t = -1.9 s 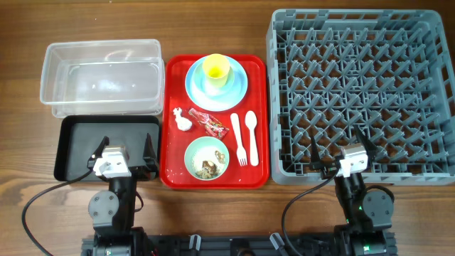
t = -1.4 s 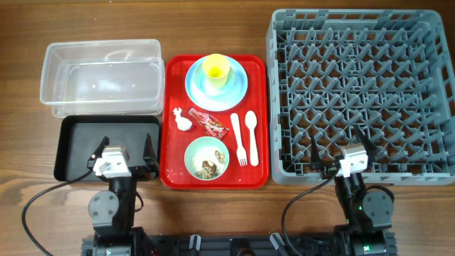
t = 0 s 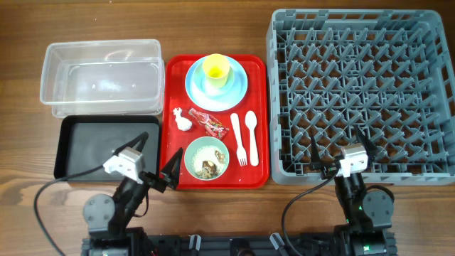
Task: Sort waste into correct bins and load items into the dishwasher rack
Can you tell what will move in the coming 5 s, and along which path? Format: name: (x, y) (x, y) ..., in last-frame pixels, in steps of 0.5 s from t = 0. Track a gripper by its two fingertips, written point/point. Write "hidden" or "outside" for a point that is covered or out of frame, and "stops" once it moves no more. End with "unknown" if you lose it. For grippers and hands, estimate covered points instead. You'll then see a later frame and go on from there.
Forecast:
crumpled white napkin: (183, 120) (183, 120) (183, 120) (183, 120) (183, 120) (183, 120) (180, 115) hidden hidden hidden (146, 66)
robot's left gripper: (146, 133)/(179, 148) (142, 105)/(171, 100) (170, 120)/(175, 118) (184, 118)/(197, 115) (179, 116)/(194, 112) (179, 125)/(192, 121) (182, 127)/(182, 127) (134, 76)/(135, 75) (114, 89)/(138, 73) (196, 120)/(211, 115) (200, 127)/(217, 121)

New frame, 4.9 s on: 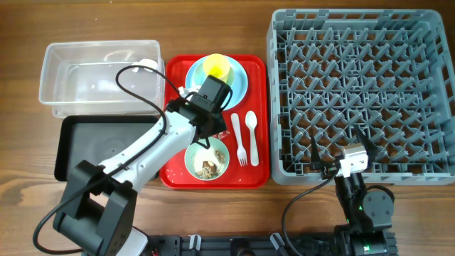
red candy wrapper: (211, 123) (211, 123) (211, 123) (213, 123) (195, 111) (130, 76) (119, 91) stops
robot's left gripper: (199, 129)/(217, 122) (198, 127)/(214, 121) (196, 130)/(214, 123) (200, 128)/(208, 125) (188, 106)/(188, 106) (120, 79)/(120, 79) (100, 94)/(120, 65) (166, 123)/(189, 105) (228, 153)/(246, 155) (239, 175)/(251, 177) (227, 164)/(241, 167)

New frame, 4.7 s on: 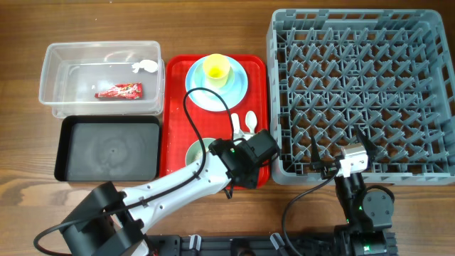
mint green bowl: (208, 160) (208, 160) (208, 160) (207, 160) (199, 152) (175, 142) (143, 136) (130, 130) (129, 128) (114, 126) (109, 128)
rice and food scraps: (209, 164) (209, 164) (209, 164) hidden hidden hidden (126, 137) (124, 134) (121, 132) (106, 131) (103, 148)
robot's left gripper: (235, 173)/(248, 176) (228, 162)/(242, 165) (225, 165)/(232, 167) (229, 164)/(229, 165) (216, 154)/(217, 154) (195, 136)/(195, 136) (135, 117)/(135, 117) (130, 116)/(130, 116) (124, 113)/(124, 113) (108, 112)/(108, 112) (96, 122)/(96, 122)

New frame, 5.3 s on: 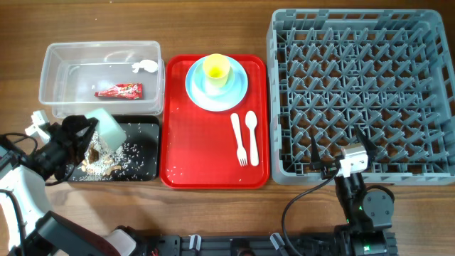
mint green bowl: (106, 129) (103, 127) (97, 133) (114, 130) (164, 130) (196, 153) hidden (190, 156) (190, 156) (196, 143) (196, 142)
robot's left gripper: (97, 120)/(97, 120) (79, 126)/(79, 126) (81, 128)/(81, 128) (86, 128)/(86, 128) (174, 119)/(174, 119) (217, 150)/(217, 150) (208, 150)/(210, 150) (192, 125)/(192, 125) (192, 146)/(193, 146) (203, 130)/(204, 130) (201, 129)/(201, 129)

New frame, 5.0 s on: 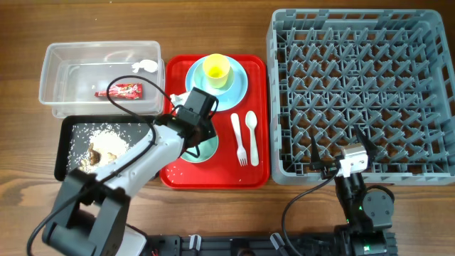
white plastic fork: (239, 139) (239, 139) (239, 139) (239, 139) (239, 139) (239, 139) (239, 139) (239, 139) (239, 139) (234, 133) (236, 128)
robot's left gripper: (200, 129)/(200, 129) (168, 110)/(200, 95) (168, 110)/(200, 95) (168, 109)/(200, 94) (102, 111)/(128, 85) (98, 112)/(123, 85) stops
robot's right gripper: (313, 135)/(353, 126) (305, 139)/(344, 125) (306, 140)/(346, 120) (276, 80)/(287, 76) (244, 117)/(253, 117) (240, 129)/(248, 128) (241, 127)/(248, 126) (235, 133)/(243, 132) (237, 135)/(242, 134) (234, 129)/(237, 129) (233, 122)/(237, 122)

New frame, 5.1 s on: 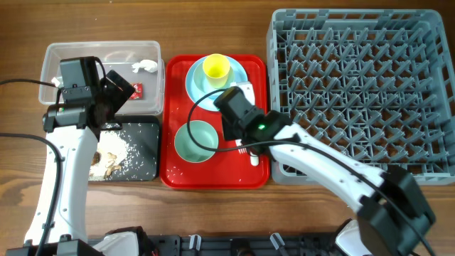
white plastic fork: (237, 127) (277, 97) (283, 89) (287, 94) hidden (289, 100) stops
robot's right gripper: (235, 118)/(238, 118) (280, 85)/(284, 85) (285, 79)/(289, 79) (286, 80)/(294, 80) (264, 76)/(273, 76) (222, 115)/(235, 114) (242, 132)/(254, 131) (244, 139)/(254, 137) (245, 135)/(255, 134) stops

